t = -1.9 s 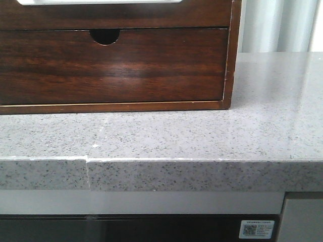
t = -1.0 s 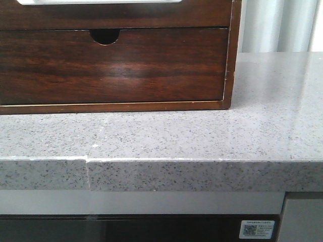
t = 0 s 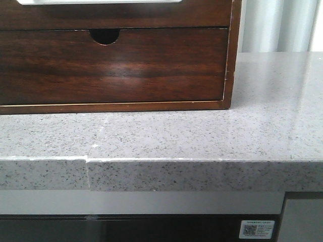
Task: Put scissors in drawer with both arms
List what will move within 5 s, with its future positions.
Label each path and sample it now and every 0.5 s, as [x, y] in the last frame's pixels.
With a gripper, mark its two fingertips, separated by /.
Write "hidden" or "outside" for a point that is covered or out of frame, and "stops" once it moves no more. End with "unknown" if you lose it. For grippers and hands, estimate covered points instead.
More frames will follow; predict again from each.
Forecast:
dark wooden drawer with white handle: [108, 11] [108, 11] [108, 11] [108, 11] [108, 11] [108, 11] [108, 11] [108, 11] [110, 11] [118, 13] [124, 13]
left gripper: outside outside outside outside outside outside [39, 8]/[34, 0] [45, 4]/[40, 0] [39, 1]/[36, 0] outside outside

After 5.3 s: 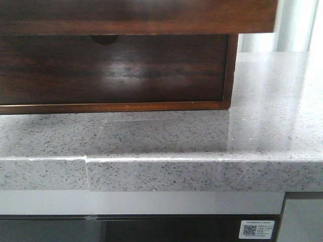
dark wooden drawer with white handle: [126, 12] [129, 17] [131, 21] stops

